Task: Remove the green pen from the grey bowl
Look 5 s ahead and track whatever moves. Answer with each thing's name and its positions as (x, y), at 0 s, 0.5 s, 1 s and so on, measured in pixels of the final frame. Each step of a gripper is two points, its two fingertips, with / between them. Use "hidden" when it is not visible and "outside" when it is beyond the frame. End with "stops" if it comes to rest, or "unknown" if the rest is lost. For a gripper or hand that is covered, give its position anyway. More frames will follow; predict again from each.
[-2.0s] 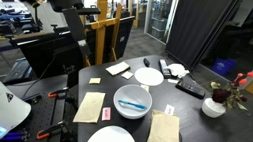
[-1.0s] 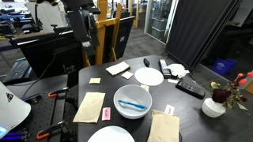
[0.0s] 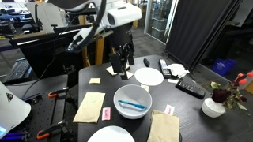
teal pen: (132, 105) (132, 105) (132, 105) (132, 105) (132, 105) (132, 105) (132, 105) (132, 105) (133, 105) (133, 103) (134, 98)
gripper: (126, 78)/(132, 65) (129, 90)/(135, 76) (129, 96)/(135, 82) (129, 97)/(135, 83) (127, 100)/(133, 86) (127, 105)/(133, 91) (129, 108)/(135, 94) (130, 112)/(137, 98) (133, 110)/(136, 103) (135, 108)/(136, 106) (136, 104)/(137, 102)

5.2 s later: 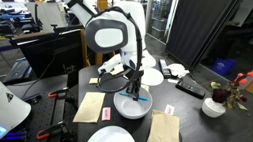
teal pen: (134, 97) (131, 82) (117, 67) (105, 59) (100, 60) (101, 64) (105, 69) (109, 73) (112, 76) stops
gripper: (136, 100)/(137, 98) (135, 84)/(135, 82) (121, 69)/(122, 68) (107, 60)/(108, 60) (101, 61)/(102, 60) (103, 66)/(104, 65) (107, 72)/(107, 71) (112, 77)/(113, 76) (114, 78)/(115, 76) (113, 73)/(117, 66) (106, 64)/(112, 56)

